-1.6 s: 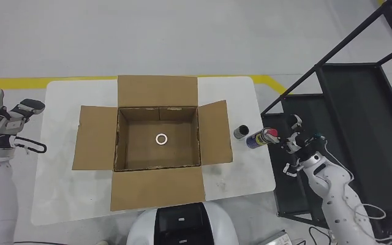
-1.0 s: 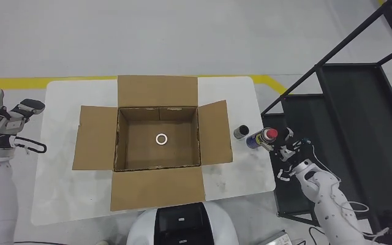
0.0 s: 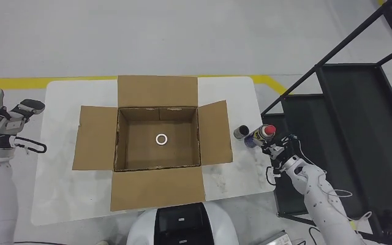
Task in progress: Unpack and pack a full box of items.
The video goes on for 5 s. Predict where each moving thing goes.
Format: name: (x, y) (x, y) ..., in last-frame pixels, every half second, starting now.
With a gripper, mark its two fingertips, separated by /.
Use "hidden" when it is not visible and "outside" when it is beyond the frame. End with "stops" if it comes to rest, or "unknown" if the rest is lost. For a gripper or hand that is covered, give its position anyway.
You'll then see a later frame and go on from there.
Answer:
blue spray can with red cap: (259, 136) (238, 135) (217, 134) (199, 134) (191, 139) (183, 143) (179, 145) (179, 145) (179, 145) (178, 143) (177, 136)
robot's right gripper: (253, 137)/(264, 130) (264, 128)/(277, 119) (235, 127)/(248, 108) (189, 144)/(197, 124) (181, 148)/(188, 132) (171, 153)/(183, 125) (165, 157)/(179, 122) (187, 170)/(195, 128) (188, 170)/(196, 129) (177, 178)/(182, 143) (164, 160)/(172, 130)

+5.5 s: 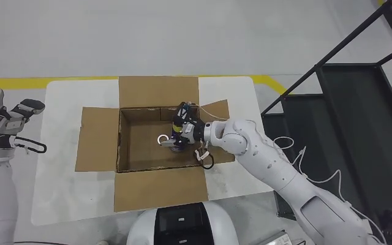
blue spray can with red cap: (178, 132) (186, 130) (187, 130) (189, 134) (191, 137) (193, 140) (193, 139) (191, 139) (188, 138) (185, 138) (178, 133)
small white ring: (163, 140) (163, 140) (163, 140) (165, 141) (167, 143) (168, 144) (168, 144) (168, 144) (168, 144) (168, 144) (168, 151)
robot's right gripper: (161, 146)/(175, 118) (170, 142)/(186, 111) (167, 126)/(186, 100) (163, 130)/(181, 105) (172, 137)/(192, 108) (179, 141)/(200, 118) (182, 133)/(205, 113) (173, 135)/(194, 114) (166, 130)/(188, 107) (164, 141)/(185, 118) (165, 139)/(185, 109)

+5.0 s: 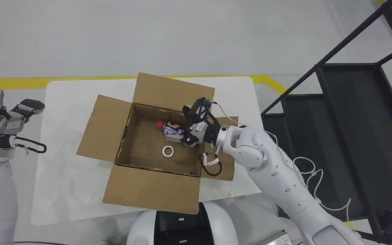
blue spray can with red cap: (178, 133) (175, 142) (172, 148) stops
dark metal cylinder: (241, 132) (241, 132) (241, 132) (241, 132) (241, 132) (241, 132) (250, 125) (266, 113) (203, 119) (188, 121) (163, 123)
small white ring: (168, 151) (167, 153) (165, 159) stops
robot's right gripper: (165, 139)/(185, 109) (226, 137)/(251, 107) (243, 139)/(269, 113) (246, 129)/(273, 115) (236, 134)/(260, 121) (233, 137)/(255, 125) (236, 130)/(244, 125) (258, 113)/(269, 107) (194, 125)/(202, 112) (176, 127)/(184, 114) (157, 131)/(163, 117)

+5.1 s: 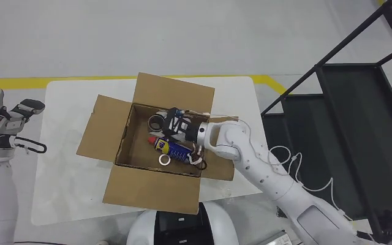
blue spray can with red cap: (171, 149) (173, 150) (177, 155) stops
dark metal cylinder: (157, 124) (151, 133) (148, 132) (145, 134) (145, 137) (145, 138) (145, 138) (145, 138) (145, 138) hidden hidden
robot's left gripper: (38, 97)/outside (38, 97)/outside (38, 97)/outside (38, 97)/outside (36, 96)/(29, 93) (64, 106)/(61, 104) (68, 113)/(72, 109) (102, 114)/(99, 110) (117, 121)/(96, 122) (137, 129)/(126, 127) (137, 134)/(137, 135)
robot's right gripper: (150, 131)/(155, 118) (148, 141)/(152, 129) (145, 139)/(149, 128) (142, 150)/(150, 117) (160, 165)/(168, 123) (169, 166)/(179, 121) (178, 166)/(184, 127) (227, 156)/(233, 127) (248, 150)/(255, 137) (217, 162)/(215, 140) (179, 160)/(185, 140)

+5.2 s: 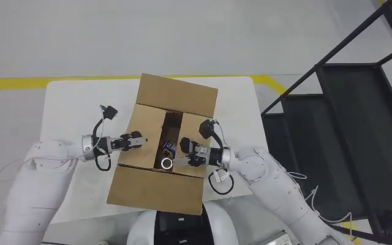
brown cardboard box: (165, 143) (165, 143) (165, 143) (165, 143) (165, 143) (167, 137) (169, 131) (169, 130) stops
robot's left gripper: (141, 139)/(146, 141) (137, 130)/(133, 129) (108, 116)/(88, 113) (108, 116)/(89, 113) (108, 116)/(89, 113) (108, 116)/(89, 113) (110, 117)/(90, 115) (120, 138)/(109, 140) (128, 141)/(123, 143) (128, 140)/(124, 141) (125, 138)/(119, 140)
robot's right gripper: (173, 163)/(181, 143) (181, 165)/(184, 141) (207, 183)/(201, 161) (204, 178)/(202, 159) (209, 191)/(215, 185) (193, 208)/(190, 201) (202, 178)/(188, 171) (200, 165)/(191, 160) (207, 152)/(195, 146) (218, 118)/(217, 114) (211, 118)/(215, 112)

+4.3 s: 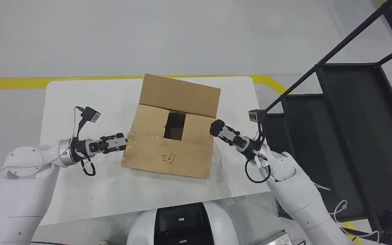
brown cardboard box: (172, 130) (172, 130) (172, 130) (172, 130) (172, 131) (172, 135) (171, 139) stops
robot's left gripper: (129, 140)/(125, 141) (126, 139)/(122, 141) (119, 137)/(105, 143) (130, 144)/(118, 153) (116, 130)/(98, 136) (115, 124)/(94, 131) (135, 134)/(130, 134) (138, 131)/(140, 131) (140, 133)/(146, 133) stops
robot's right gripper: (222, 130)/(212, 124) (211, 119)/(215, 112) (228, 98)/(238, 97) (206, 95)/(218, 97) (214, 103)/(216, 97) (211, 138)/(211, 123) (212, 136)/(214, 124) (231, 143)/(225, 128) (239, 157)/(233, 149) (211, 178)/(213, 169) (201, 168)/(209, 164)

